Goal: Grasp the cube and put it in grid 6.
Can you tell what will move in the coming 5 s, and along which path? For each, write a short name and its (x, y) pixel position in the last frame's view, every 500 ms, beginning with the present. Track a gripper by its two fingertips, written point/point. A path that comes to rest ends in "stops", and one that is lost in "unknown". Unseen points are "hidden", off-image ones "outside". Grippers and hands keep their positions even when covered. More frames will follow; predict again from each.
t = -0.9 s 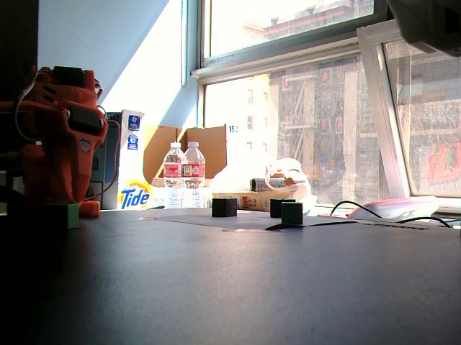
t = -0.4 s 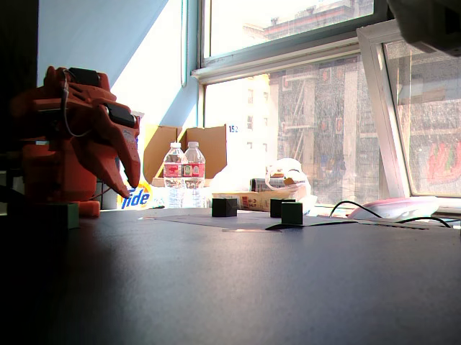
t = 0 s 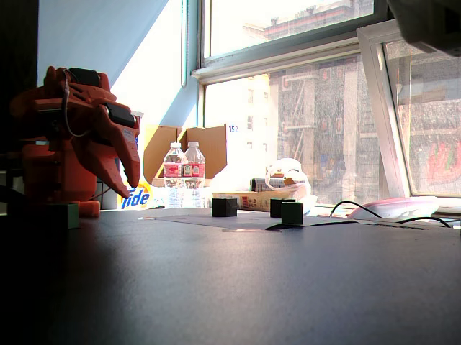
green cube: (63, 216) (63, 216) (63, 216) (63, 216) (63, 216) (63, 216) (63, 216) (52, 217) (88, 191) (135, 159) (178, 185)
orange robot gripper: (128, 197)/(135, 187) (128, 197)/(135, 187) (128, 197)/(135, 187) (127, 157)/(133, 146) (101, 145)/(114, 134) (48, 171)/(95, 158) (35, 209)/(99, 198) (33, 224)/(74, 221) (73, 199)/(106, 198) (124, 167)/(153, 165) (166, 194)/(193, 193)

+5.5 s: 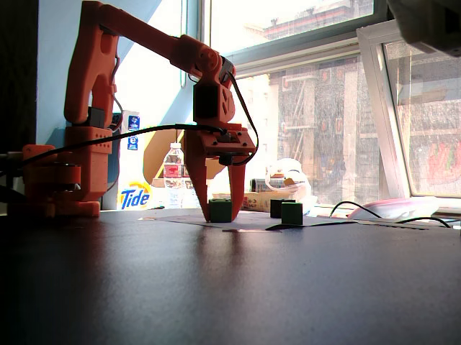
orange robot gripper: (208, 221)/(233, 221) (200, 198)/(268, 184) (124, 181)/(155, 170) (79, 183)/(85, 176) (77, 200)/(82, 198) (78, 200)/(82, 198) (81, 203)/(85, 200) (88, 203)/(92, 199) (103, 204)/(107, 199) (118, 202)/(121, 197) (133, 198)/(136, 192)

